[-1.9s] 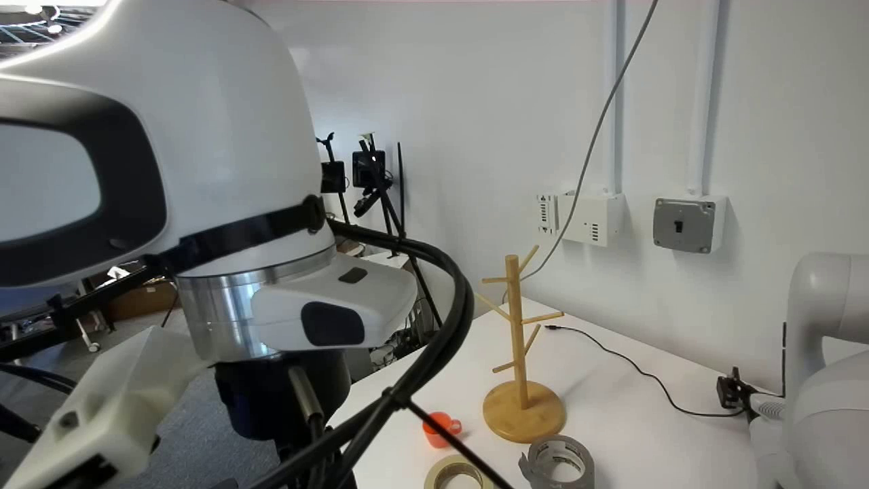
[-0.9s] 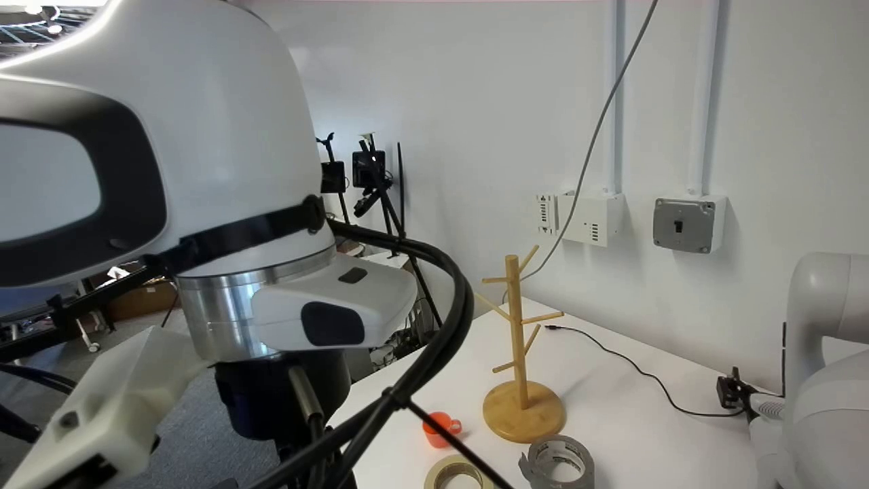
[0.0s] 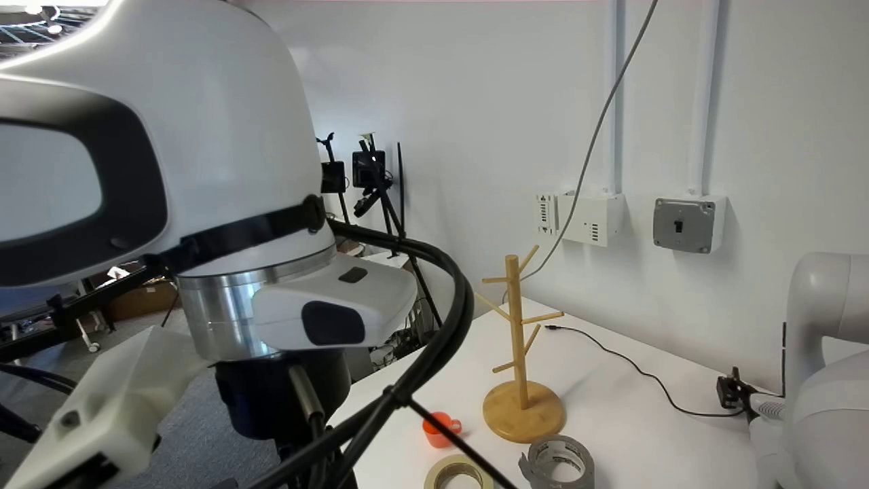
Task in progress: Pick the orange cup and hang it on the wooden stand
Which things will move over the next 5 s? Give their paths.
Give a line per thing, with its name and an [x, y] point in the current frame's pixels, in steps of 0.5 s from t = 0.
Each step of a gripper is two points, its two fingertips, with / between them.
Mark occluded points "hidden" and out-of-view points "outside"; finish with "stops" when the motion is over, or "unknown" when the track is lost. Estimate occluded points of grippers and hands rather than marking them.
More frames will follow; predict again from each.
gripper: outside outside/[399, 432] outside/[403, 431] [401, 434]/[358, 404] [367, 413]/[331, 386] [362, 422]/[333, 390] [371, 415]/[357, 377] [377, 400]/[367, 363] [378, 402]/[368, 365] [405, 408]/[397, 369] [416, 427]/[409, 389]

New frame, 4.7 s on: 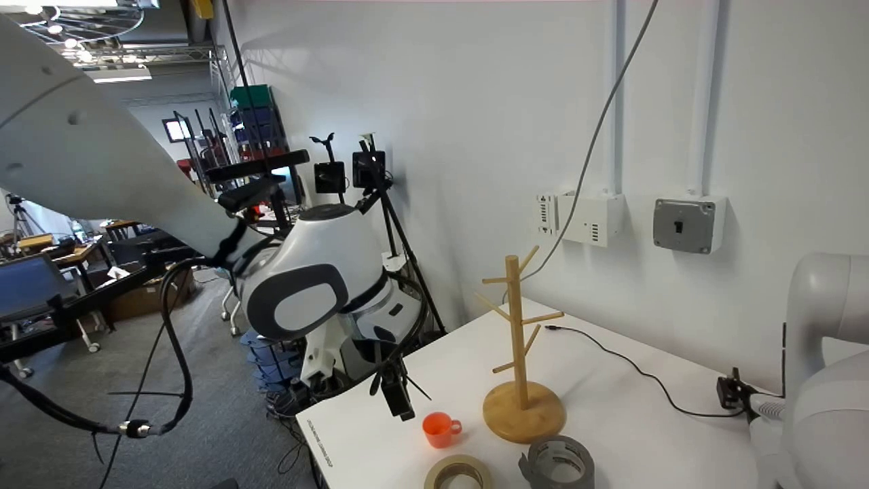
small orange cup: [440, 429] [440, 429] [440, 429] [440, 429] [440, 429] [440, 429] [440, 429] [440, 427] [440, 423] [440, 411] [440, 390]
gripper: [409, 414]/[402, 375] [419, 430]/[413, 392] [424, 430]/[417, 393] [424, 429]/[418, 393] [422, 427]/[414, 392] [430, 433]/[421, 399] [440, 440]/[431, 406] [442, 438]/[434, 405] [441, 435]/[436, 412] [442, 432]/[437, 412] [439, 417]/[433, 398]

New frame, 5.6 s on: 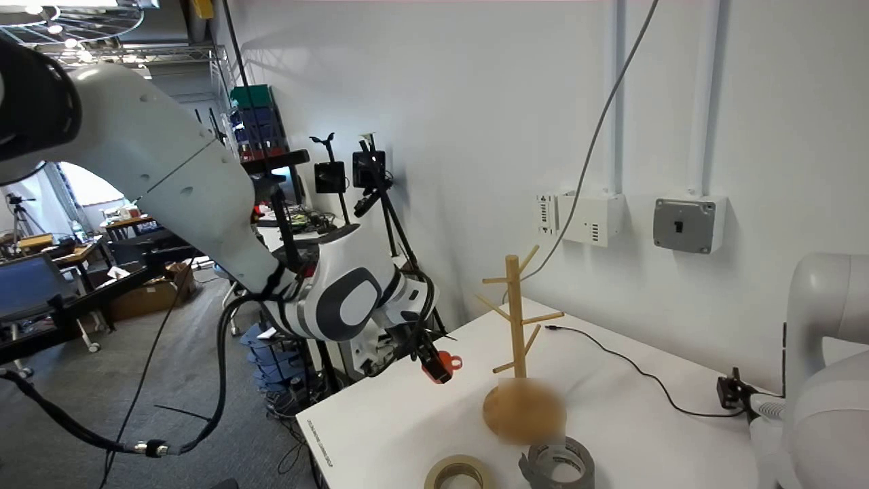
small orange cup: [440, 365] [455, 360] [461, 356] [461, 356] [463, 364] [463, 373] [465, 380] [471, 383] [477, 386] stops
gripper: [446, 378]/[437, 361] [466, 373]/[456, 357] [469, 368]/[459, 354] [469, 362]/[459, 348] [467, 379]/[459, 365] [462, 389]/[456, 374] [472, 390]/[465, 376] [481, 390]/[474, 377] [486, 394]/[480, 381] [486, 396]/[479, 384] [483, 389]/[476, 378]

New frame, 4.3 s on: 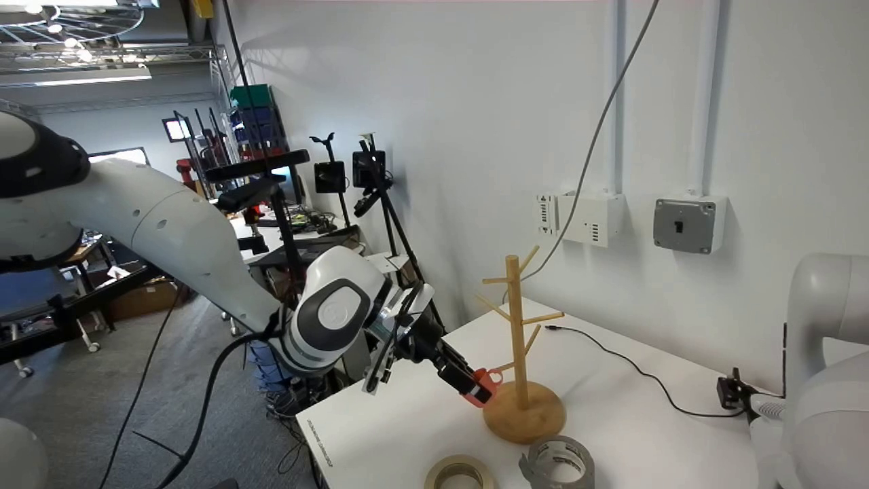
small orange cup: [481, 387] [479, 383] [479, 380] [483, 383] [499, 384] [508, 383] stops
gripper: [486, 396]/[479, 384] [485, 391]/[478, 380] [483, 390]/[476, 378] [488, 388]/[480, 377] [486, 389]/[474, 371] [486, 387]/[473, 370] [477, 381]/[461, 364] [464, 380]/[445, 361] [451, 382]/[431, 360] [454, 377]/[432, 355] [448, 382]/[426, 358]

